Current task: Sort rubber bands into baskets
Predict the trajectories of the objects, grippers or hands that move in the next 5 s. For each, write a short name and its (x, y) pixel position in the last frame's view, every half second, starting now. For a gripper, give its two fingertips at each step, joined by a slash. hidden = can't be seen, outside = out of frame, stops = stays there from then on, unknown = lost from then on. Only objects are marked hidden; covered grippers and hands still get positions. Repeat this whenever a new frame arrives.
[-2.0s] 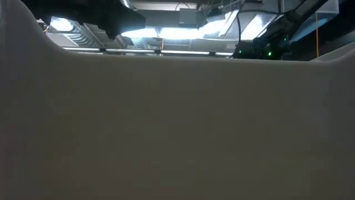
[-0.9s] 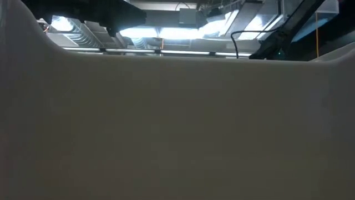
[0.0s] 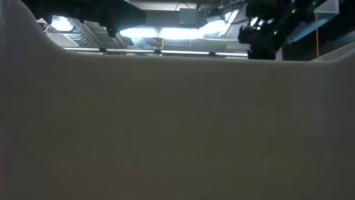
red rubber band: hidden (236, 58) (234, 38) (226, 30) (226, 25) (211, 18) hidden hidden hidden hidden hidden
robot's right gripper: (238, 74)/(239, 74) (229, 37)/(229, 37) (227, 1)/(227, 1) outside outside outside (205, 5)/(194, 27) (219, 14)/(210, 34) (244, 78)/(244, 81) (252, 106)/(255, 107) (248, 122)/(251, 122)

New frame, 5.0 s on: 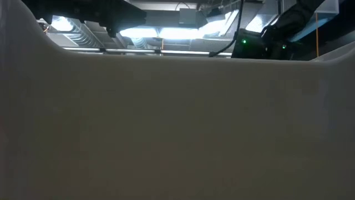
red rubber band: hidden hidden hidden hidden hidden hidden (231, 34) (228, 8) (220, 11) (225, 27) hidden
robot's right gripper: (248, 122)/(251, 122) (248, 128)/(251, 127) (250, 128)/(250, 128) (249, 120)/(249, 120) (243, 89)/(243, 89) (234, 55)/(234, 55) (225, 2)/(225, 2) outside outside (214, 13)/(214, 14) (224, 13)/(210, 35)

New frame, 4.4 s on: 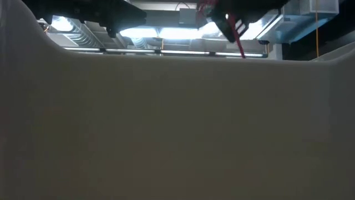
robot's right gripper: outside (216, 13)/(207, 30) (228, 23)/(216, 41) (243, 51)/(235, 59) (244, 84)/(246, 85) (243, 98)/(247, 97) (235, 117)/(240, 117) (236, 128)/(242, 127) (239, 128)/(239, 128) (239, 109)/(239, 109) (237, 83)/(237, 83)

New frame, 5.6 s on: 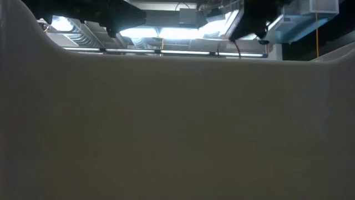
red rubber band: (229, 56) (229, 23) (263, 13) hidden hidden hidden hidden hidden hidden hidden hidden
robot's right gripper: (229, 36)/(229, 36) outside outside outside (221, 17)/(214, 37) (230, 63)/(230, 66) (232, 92)/(236, 91) (223, 110)/(228, 110) (218, 125)/(223, 124) (220, 128)/(222, 127) (224, 126)/(224, 126)

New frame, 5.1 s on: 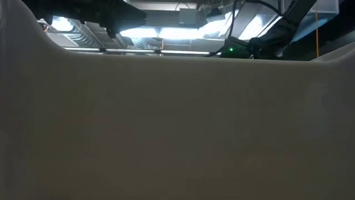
red rubber band: hidden hidden hidden (230, 31) (241, 18) (242, 20) hidden hidden hidden hidden hidden
robot's right gripper: (226, 123)/(226, 123) (232, 102)/(232, 102) (229, 67)/(229, 67) (223, 22)/(223, 22) outside outside outside outside/(230, 23) (270, 65)/(269, 67) (306, 99)/(306, 96) (324, 117)/(326, 113)

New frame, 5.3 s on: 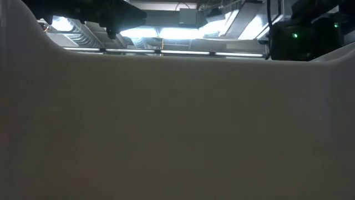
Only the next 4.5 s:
robot's right gripper: (327, 120)/(330, 114) (335, 133)/(340, 124) (338, 135)/(340, 128) (338, 135)/(338, 132) (330, 131)/(330, 131) (286, 107)/(286, 107) (247, 76)/(247, 76) (212, 58)/(212, 58) (190, 53)/(191, 53) (181, 61)/(182, 61)

